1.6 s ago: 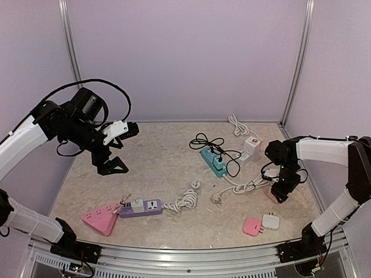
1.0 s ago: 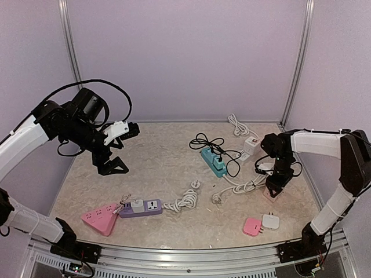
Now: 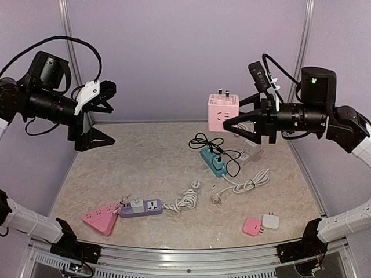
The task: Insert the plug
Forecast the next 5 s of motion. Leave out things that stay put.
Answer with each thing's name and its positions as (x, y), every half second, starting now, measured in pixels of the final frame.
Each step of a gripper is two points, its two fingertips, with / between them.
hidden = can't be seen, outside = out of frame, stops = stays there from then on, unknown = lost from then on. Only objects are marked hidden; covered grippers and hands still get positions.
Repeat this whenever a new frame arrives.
pink cube socket adapter: (223, 112) (196, 117) (168, 121) (157, 123) (157, 127) (156, 129) (155, 135) (155, 136) (156, 134) (157, 137) (154, 150)
robot's left gripper: (112, 111)/(114, 142) (146, 121)/(136, 161) (154, 116)/(149, 146) (154, 117)/(150, 140) (148, 119)/(153, 124) (149, 130)/(155, 131) (146, 134)/(152, 139) (147, 137)/(153, 143) (145, 130)/(151, 141) (131, 115)/(129, 145) (125, 130)/(108, 171)
robot's right gripper: (225, 123)/(228, 111) (168, 141)/(172, 121) (160, 139)/(164, 118) (159, 139)/(163, 117) (168, 148)/(182, 109) (151, 156)/(155, 118) (150, 152)/(150, 124) (151, 148)/(151, 127) (150, 143)/(154, 123) (167, 124)/(175, 109) (154, 146)/(153, 133)

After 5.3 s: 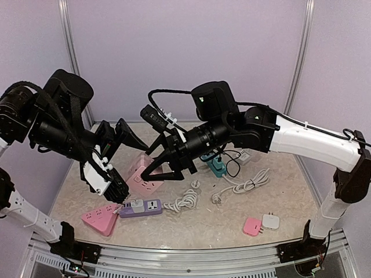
pink cube socket adapter: (145, 174) (141, 179) (141, 168) (144, 149) (146, 159) (144, 164) (143, 163) (145, 160) (148, 150) (150, 139) (149, 131)
robot's left gripper: (148, 150)/(124, 184) (149, 171)/(134, 188) (142, 141)/(136, 164) (145, 144)/(145, 154) (149, 154)/(146, 169) (146, 158)/(141, 175) (146, 156)/(141, 173) (148, 152)/(142, 170) (146, 152)/(142, 169) (145, 131)/(138, 156) (148, 133)/(142, 149)
robot's right gripper: (143, 175)/(142, 162) (139, 181)/(137, 167) (158, 162)/(163, 132) (161, 144)/(175, 118) (151, 162)/(160, 135) (150, 172)/(153, 147) (155, 182)/(159, 155) (150, 169)/(156, 144) (148, 166)/(151, 150) (154, 144)/(159, 130) (155, 141)/(159, 127)

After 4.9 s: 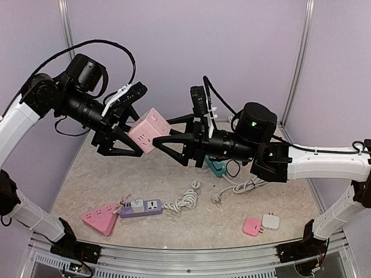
pink cube socket adapter: (149, 131) (150, 133) (150, 144) (151, 155) (163, 158) (185, 161) (190, 165) (192, 169) (188, 171) (174, 176) (167, 186)
purple power strip: (141, 209) (141, 209) (141, 209) (141, 209) (141, 209) (141, 209) (141, 209) (143, 210) (150, 217) (152, 218) (154, 219)
white charger with thin cable: (137, 206) (137, 206) (137, 206) (137, 206) (137, 206) (137, 206) (137, 206) (139, 208) (147, 215) (149, 216) (151, 217)
robot's left gripper: (148, 134)/(141, 154) (148, 134)/(142, 148) (150, 150)/(145, 168) (148, 158)/(143, 175) (139, 148)/(137, 172) (112, 191)/(112, 208) (115, 191)/(116, 203) (124, 205)/(124, 212) (137, 213)/(136, 219) (132, 198)/(133, 208) (128, 214)/(127, 223)
robot's right gripper: (155, 140)/(159, 126) (154, 142)/(158, 128) (152, 158)/(161, 134) (146, 165)/(151, 149) (156, 155)/(168, 146) (179, 157)/(195, 150) (183, 163)/(198, 156) (185, 164)/(200, 158) (187, 166)/(203, 162) (172, 167)/(188, 163) (155, 183)/(171, 178)

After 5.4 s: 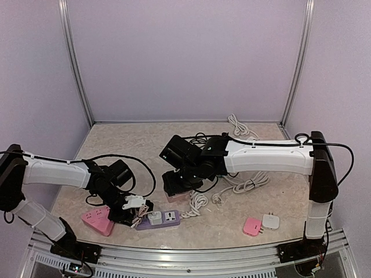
pink cube socket adapter: (177, 192) (189, 199) (194, 206) (186, 210) (184, 213) stops
purple power strip: (158, 220) (169, 221) (169, 224) stops
white charger with thin cable: (155, 218) (167, 219) (168, 222) stops
robot's left gripper: (135, 217)/(133, 226) (145, 218)/(143, 227) (145, 206)/(142, 223) (135, 193)/(135, 212) (131, 186)/(134, 206) (131, 186)/(134, 206) (131, 187)/(134, 207) (131, 190)/(134, 209) (131, 191)/(134, 210) (128, 190)/(132, 209) (126, 189)/(130, 207)
robot's right gripper: (166, 189)/(181, 185) (178, 195)/(195, 191) (183, 203)/(200, 200) (173, 207)/(190, 205) (173, 211)/(190, 208) (174, 210)/(190, 207) (173, 213)/(190, 209) (173, 211)/(189, 208) (166, 207)/(191, 202) (175, 194)/(175, 194) (180, 209)/(180, 209)

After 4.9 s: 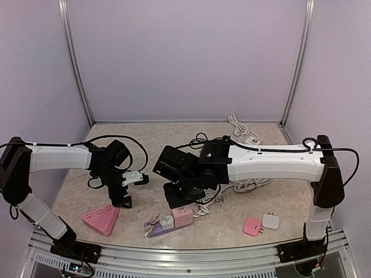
pink cube socket adapter: (181, 214) (182, 215) hidden (181, 215) (181, 215) (180, 208) (181, 175) (181, 160) hidden hidden (181, 160)
purple power strip: (168, 225) (168, 226) (168, 226) (168, 226) (168, 226) (166, 217) (170, 180) (173, 164) hidden hidden (173, 164)
white charger with thin cable: (166, 222) (166, 222) (166, 222) (166, 222) (166, 222) (164, 214) (167, 175) (170, 158) hidden hidden (170, 158)
pink triangular power strip: (101, 218) (101, 218) (101, 218) (101, 218) (101, 218) (101, 218) (101, 218) (103, 218) (108, 216) (123, 215) (153, 216)
robot's left gripper: (126, 189)/(130, 207) (126, 191)/(130, 209) (121, 182)/(126, 200) (106, 172)/(113, 190) (107, 176)/(114, 194) (108, 178)/(114, 195) (102, 177)/(109, 193) (86, 199)/(88, 219) (91, 209)/(84, 230) (114, 203)/(106, 218) (154, 206)/(141, 218)
robot's right gripper: (175, 200)/(175, 200) (178, 209)/(178, 209) (159, 214)/(172, 191) (180, 219)/(171, 191) (184, 225)/(174, 206) (180, 218)/(174, 204) (175, 172)/(179, 160) (174, 170)/(183, 152) (160, 158)/(170, 134) (168, 183)/(180, 158) (195, 173)/(219, 156)

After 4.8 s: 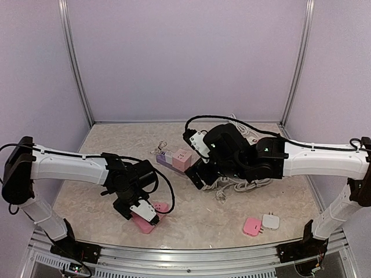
pink triangular power strip: (148, 215) (163, 217) stops
small flat pink plug: (252, 226) (252, 226) (252, 227) (251, 228) (250, 229) (248, 229) (250, 229) (223, 203) (183, 147) (160, 127) (151, 122)
robot's left gripper: (141, 205)/(130, 217) (159, 204)/(142, 222) (142, 175)/(131, 200) (111, 175)/(108, 203) (110, 179)/(107, 207) (103, 176)/(104, 202) (82, 171)/(90, 193) (77, 165)/(87, 186) (72, 136)/(87, 157) (127, 123)/(136, 147) (145, 120)/(149, 133)
robot's right gripper: (186, 173)/(207, 153) (221, 167)/(247, 160) (244, 203)/(264, 202) (240, 218)/(259, 218) (236, 225)/(258, 224) (232, 237)/(250, 220) (240, 233)/(249, 221) (228, 221)/(238, 211) (181, 141)/(197, 143) (158, 118)/(173, 125) (152, 113)/(165, 122)

